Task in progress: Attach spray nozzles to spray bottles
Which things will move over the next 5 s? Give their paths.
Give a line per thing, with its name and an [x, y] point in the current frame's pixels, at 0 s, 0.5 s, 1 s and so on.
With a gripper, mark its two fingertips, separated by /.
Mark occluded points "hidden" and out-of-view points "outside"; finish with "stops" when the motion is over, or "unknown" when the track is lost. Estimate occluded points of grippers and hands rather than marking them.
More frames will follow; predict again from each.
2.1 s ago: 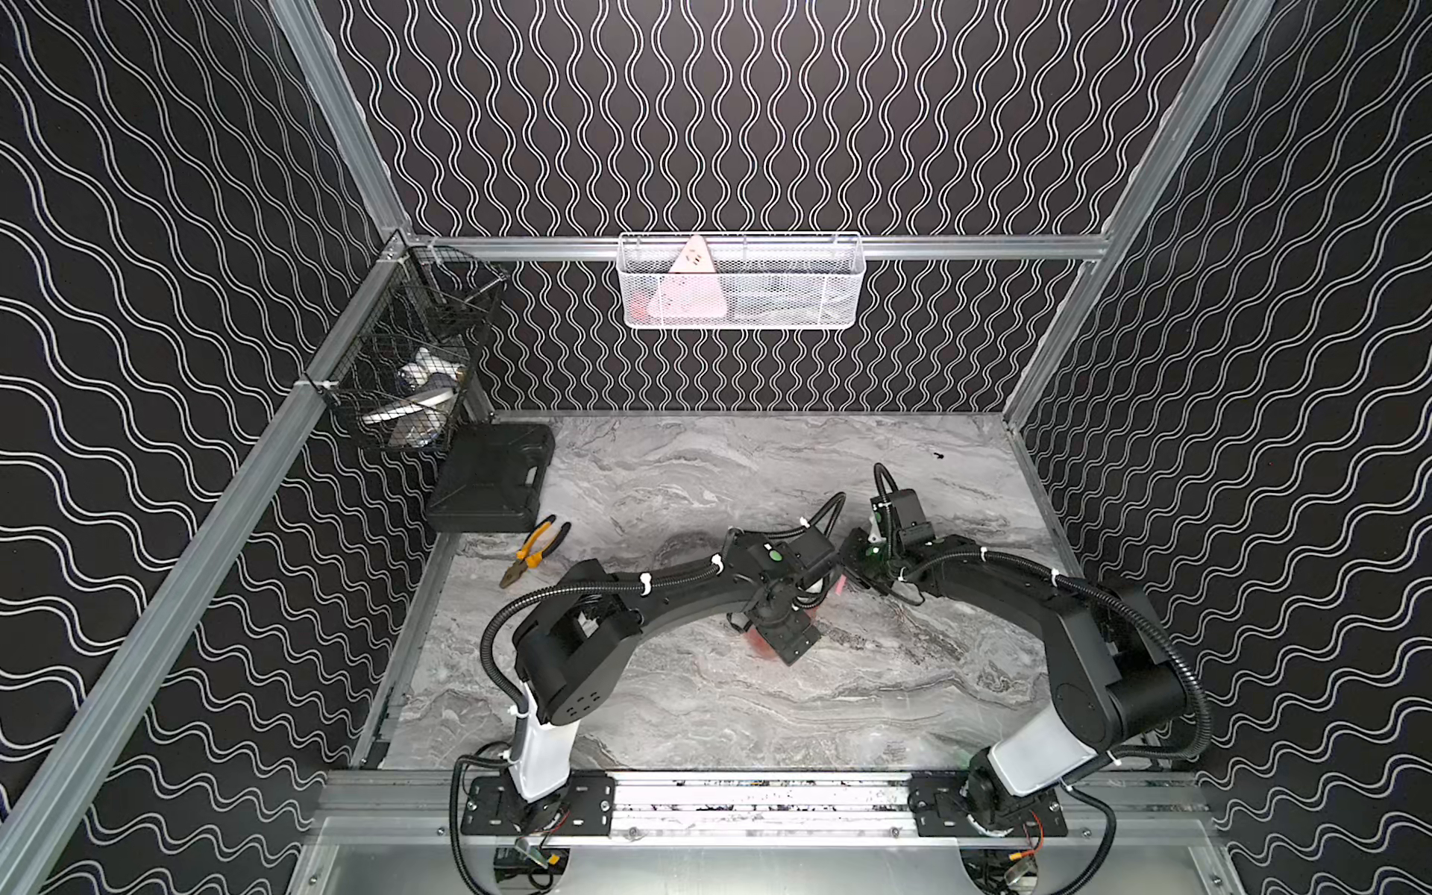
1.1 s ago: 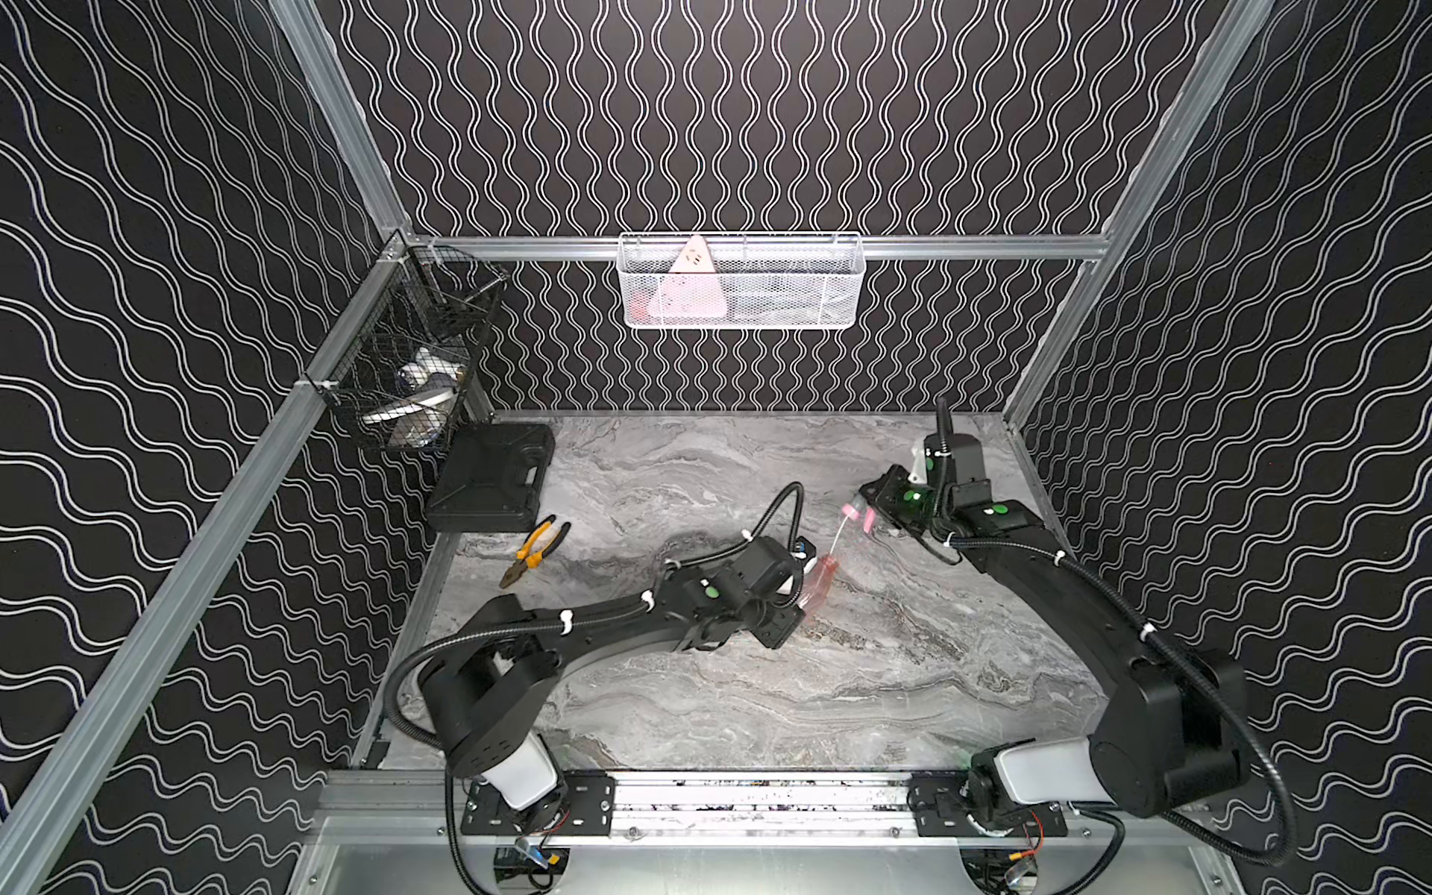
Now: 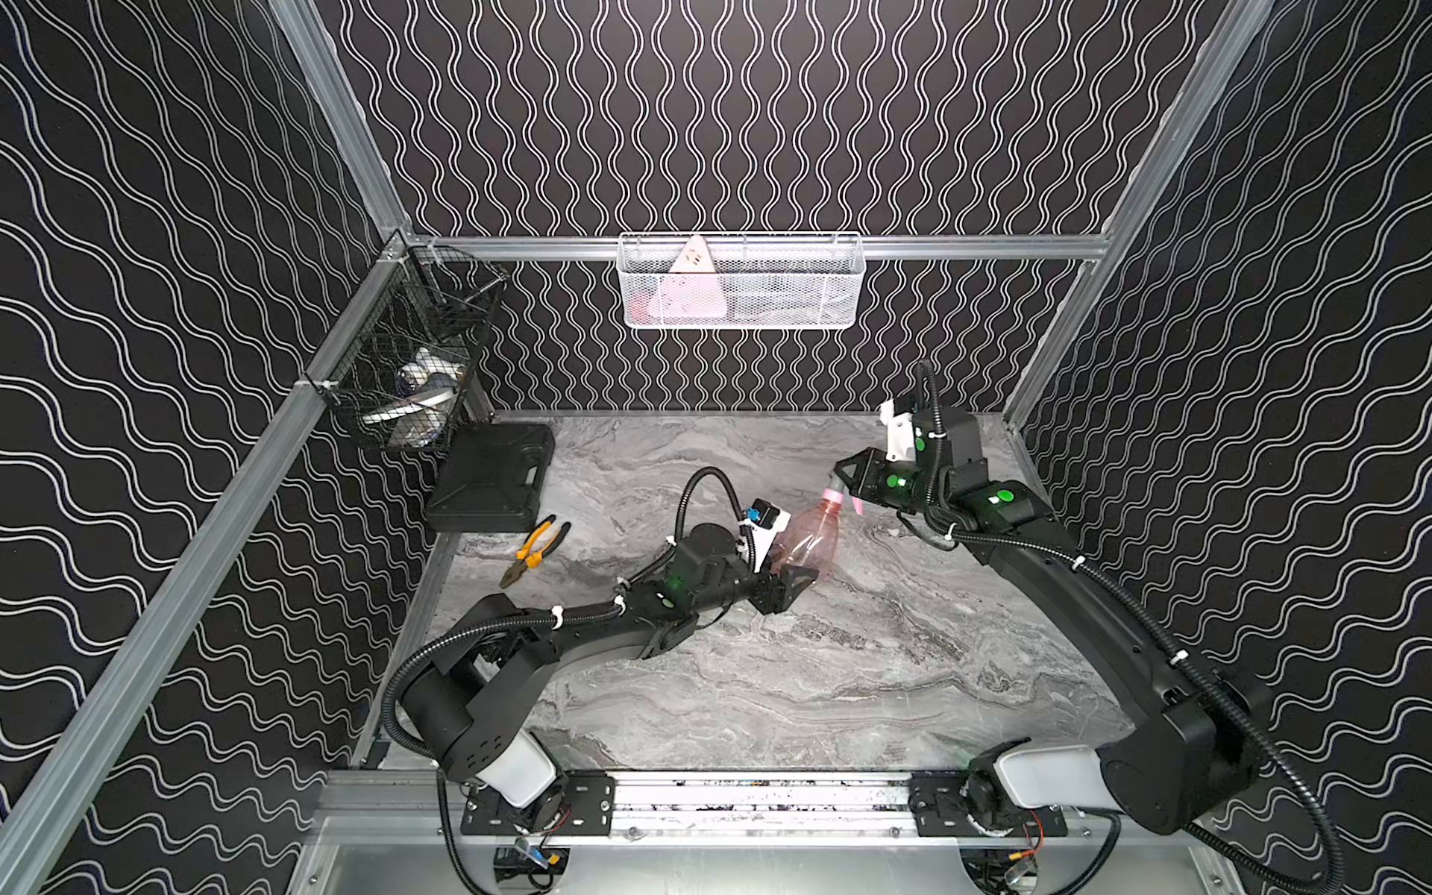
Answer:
translucent pink spray bottle: [808, 544] [803, 539] [791, 530] stops
pink and grey spray nozzle: [841, 494] [837, 490] [815, 477] [808, 472] [808, 471] [811, 474] [814, 471] [813, 466] [810, 462] [808, 463] hidden
robot's left gripper: [789, 551]/[815, 572] [791, 544]/[816, 565] [785, 529]/[814, 552] stops
robot's right gripper: [836, 468]/[843, 470] [833, 468]/[840, 470] [787, 484]/[800, 488] [784, 473]/[819, 485] [831, 440]/[876, 457] [786, 465]/[827, 475] [801, 454]/[835, 457] [805, 461]/[816, 461] [810, 456]/[819, 460] [810, 458]/[820, 463] [791, 469]/[821, 484]

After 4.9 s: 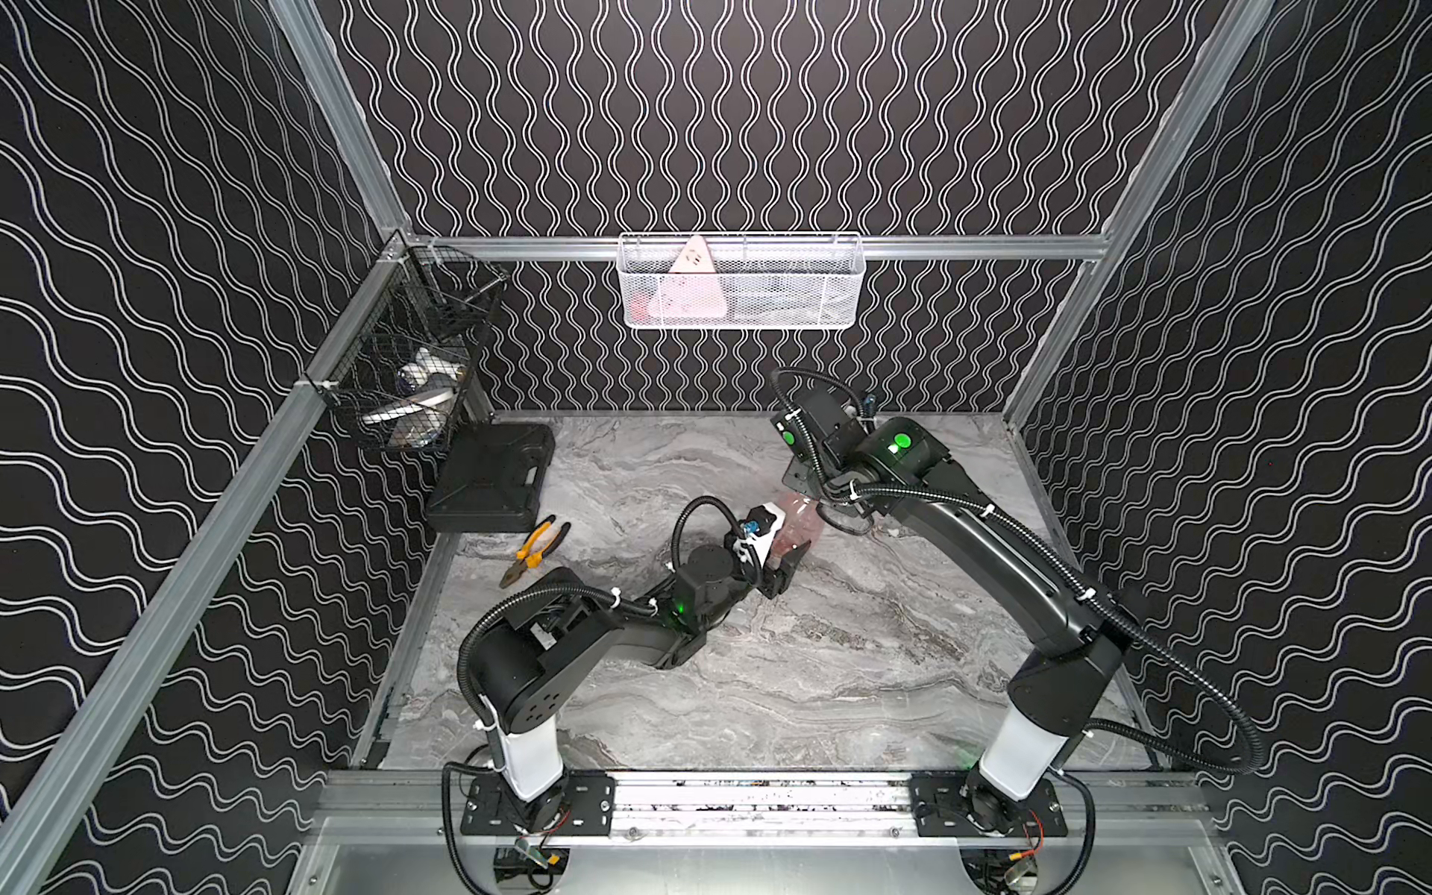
robot's right gripper: [805, 471]/[825, 482] [814, 432]/[866, 450] [848, 403]/[886, 426] [785, 433]/[814, 447] [766, 459]/[807, 466] [776, 475]/[829, 483] [774, 472]/[830, 478] [729, 476]/[785, 478] [729, 444]/[791, 446] [787, 415]/[841, 423] [824, 444]/[873, 459]

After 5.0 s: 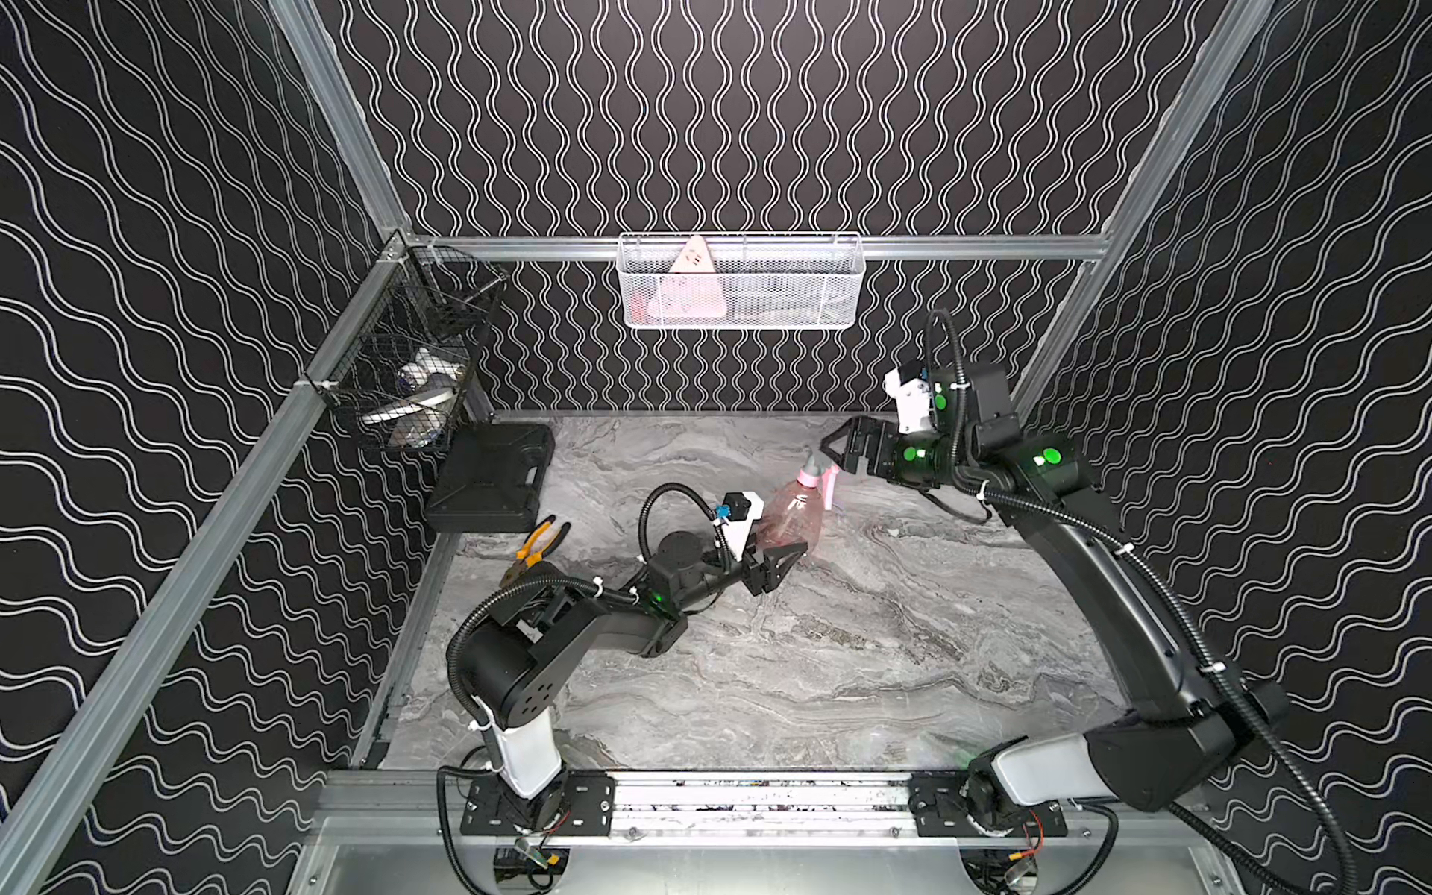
robot's right gripper: [824, 444]/[873, 459] [766, 475]/[812, 481] [725, 455]/[778, 459] [763, 409]/[821, 413] [758, 419]/[808, 415] [759, 452]/[813, 446] [809, 438]/[862, 436] [830, 411]/[865, 411] [822, 441]/[842, 442] [802, 451]/[817, 449] [787, 448]/[798, 446]

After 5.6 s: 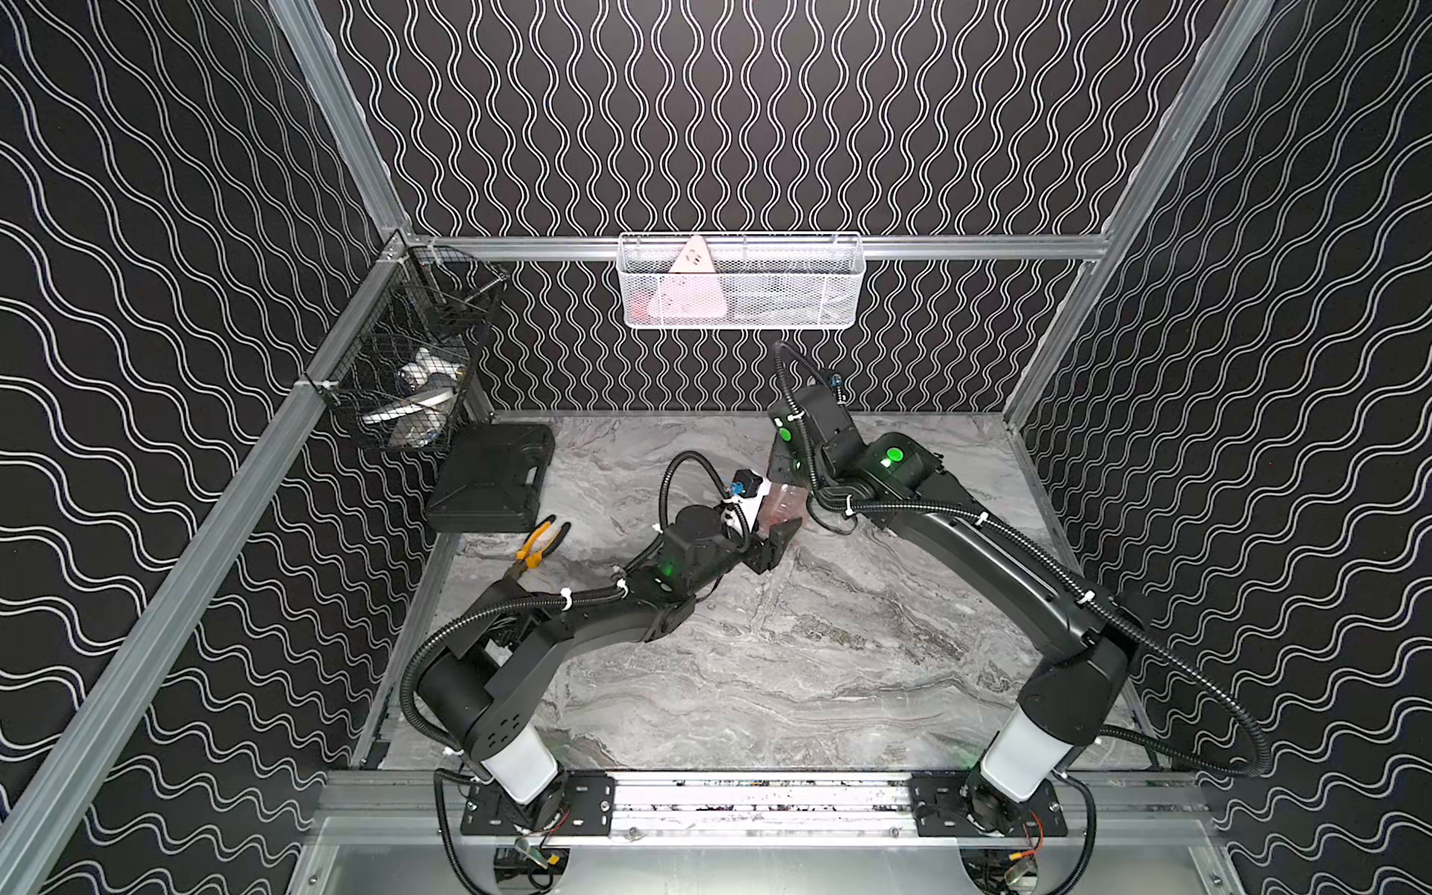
translucent pink spray bottle: [781, 503] [788, 501] [792, 499] [790, 499] [797, 502] [803, 508] [808, 513] stops
pink and grey spray nozzle: hidden [805, 459] [810, 454] [803, 454] hidden hidden [821, 450] [827, 455] [838, 463] [847, 461] [854, 458]
robot's left gripper: [772, 501]/[802, 522] [782, 504]/[802, 530] [787, 508]/[805, 532] [783, 500]/[808, 524] [787, 503]/[813, 528] [801, 521]/[818, 549] [803, 521]/[818, 548] [798, 515]/[818, 541] [790, 518]/[818, 543] [801, 519]/[821, 548] [811, 523]/[825, 552]
robot's right gripper: [776, 448]/[807, 454] [811, 437]/[876, 437] [820, 440]/[853, 438] [796, 452]/[807, 452] [756, 446]/[795, 449] [804, 418]/[852, 413] [818, 453]/[846, 447] [824, 448]/[829, 448] [824, 454]/[833, 458] [849, 411]/[917, 429] [825, 399]/[872, 408]

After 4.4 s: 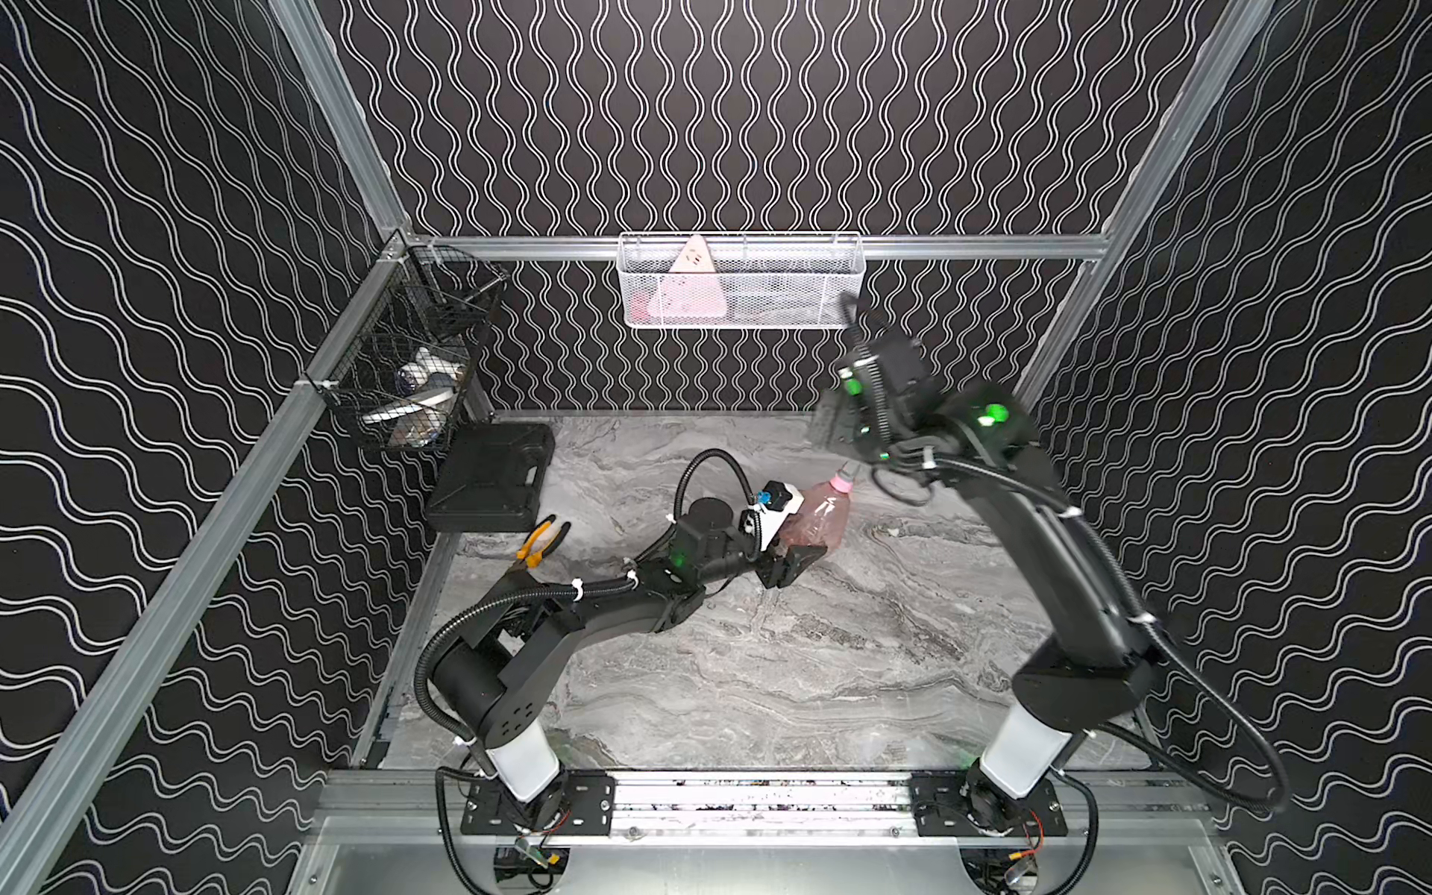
pink and grey spray nozzle: [846, 470] [857, 459] [841, 456] [836, 452] [832, 454] [832, 463] [836, 482] [855, 502] [850, 475] [850, 464] [832, 463]
robot's right gripper: [821, 421]/[887, 443] [835, 398]/[886, 407] [812, 433]/[848, 441] [813, 440]/[853, 444] [814, 427]/[856, 437] [818, 465]/[846, 468] [828, 483]/[834, 486] [822, 473]/[861, 496] [860, 435]/[919, 447] [821, 426]/[859, 436] [784, 459]/[824, 464]

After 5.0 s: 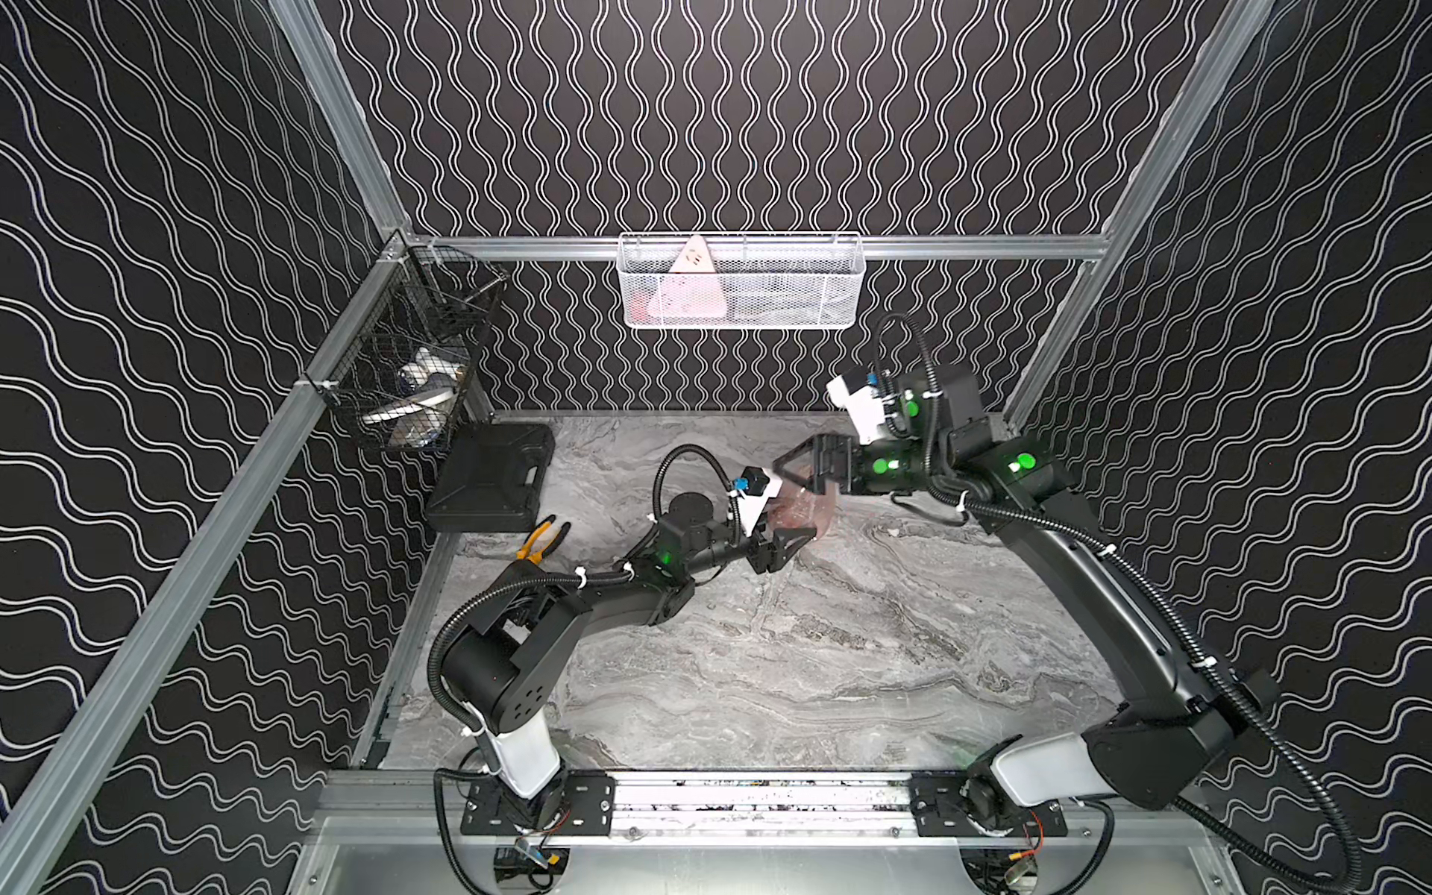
pink and grey spray nozzle: [830, 463] hidden [821, 441] [821, 436] [816, 428] [809, 420] hidden [812, 423] [822, 419] [825, 418] [819, 432]
robot's right gripper: [777, 466]/[818, 469] [750, 456]/[803, 454] [843, 455]/[884, 456] [831, 451]/[848, 452] [818, 453]/[830, 452] [806, 449]/[818, 448] [805, 458]/[824, 463] [795, 453]/[843, 461] [809, 456]/[831, 457] stops

